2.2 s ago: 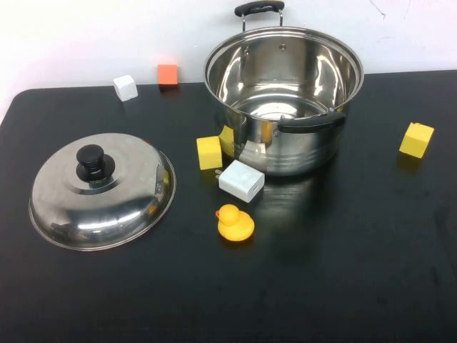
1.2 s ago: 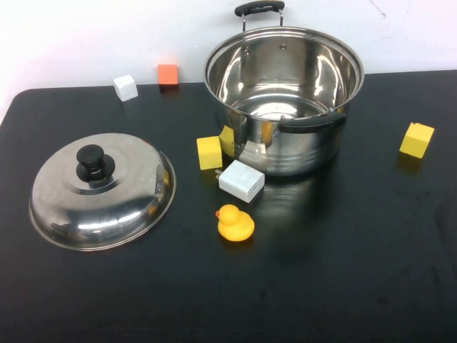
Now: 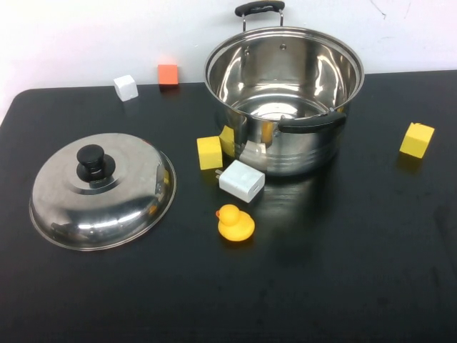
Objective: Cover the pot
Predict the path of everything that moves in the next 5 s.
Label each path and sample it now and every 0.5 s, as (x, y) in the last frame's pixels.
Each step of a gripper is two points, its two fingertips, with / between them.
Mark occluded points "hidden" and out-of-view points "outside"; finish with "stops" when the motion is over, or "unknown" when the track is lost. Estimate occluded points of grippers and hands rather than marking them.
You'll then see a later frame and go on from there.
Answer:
steel lid with black knob: (102, 191) (102, 191) (102, 191) (101, 191) (87, 165) (134, 61) (225, 21) (296, 45) (292, 47) (289, 56) (289, 68)
robot's left gripper: outside outside (48, 126)/(87, 131) (69, 157)/(107, 159) (73, 147)/(93, 147) outside outside outside/(307, 4) (277, 5)/(299, 11) (277, 13)/(299, 16) (279, 30)/(300, 35)

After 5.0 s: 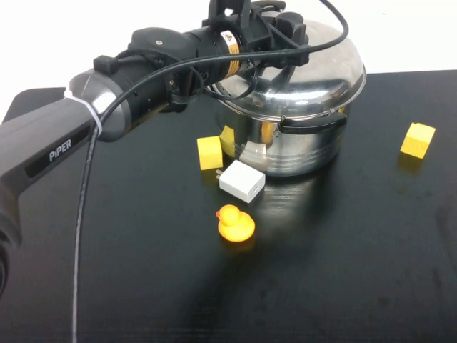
steel lid with black knob: (289, 68) (278, 70) (280, 70) (283, 66) hidden hidden (215, 38) (275, 45) (281, 55) (287, 65) (288, 64)
robot's left gripper: (279, 30)/(300, 35) (271, 28)/(293, 34) (272, 32)/(293, 39) (273, 23)/(294, 27) outside outside outside outside (280, 10)/(304, 14) (279, 24)/(302, 26) (274, 10)/(297, 11)

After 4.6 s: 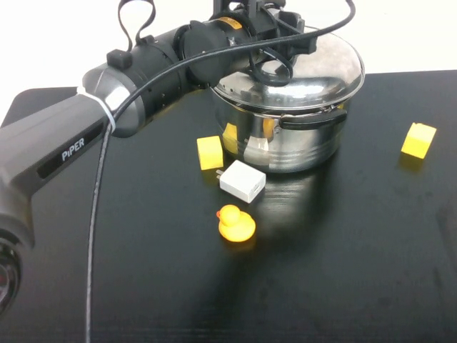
steel pot with black handles: (284, 94) (283, 93) (283, 93) (284, 93) (288, 96) (289, 97) (288, 99) (290, 97) (293, 95) stops
robot's left gripper: (279, 24)/(302, 26) (275, 12)/(297, 13) (273, 25)/(296, 27) (276, 30)/(298, 33) (284, 29)/(306, 34) (281, 30)/(303, 33) (278, 32)/(300, 36) (285, 23)/(307, 29) (285, 30)/(307, 35) (287, 28)/(308, 34) (284, 31)/(305, 38)

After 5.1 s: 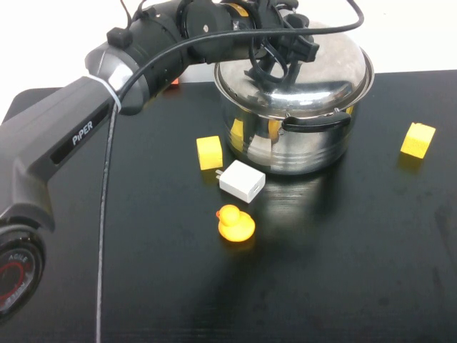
robot's left gripper: (284, 30)/(305, 37) outside/(307, 0) outside outside (62, 169)/(62, 169) (74, 234)/(75, 234) (73, 246)/(73, 246) outside outside outside outside

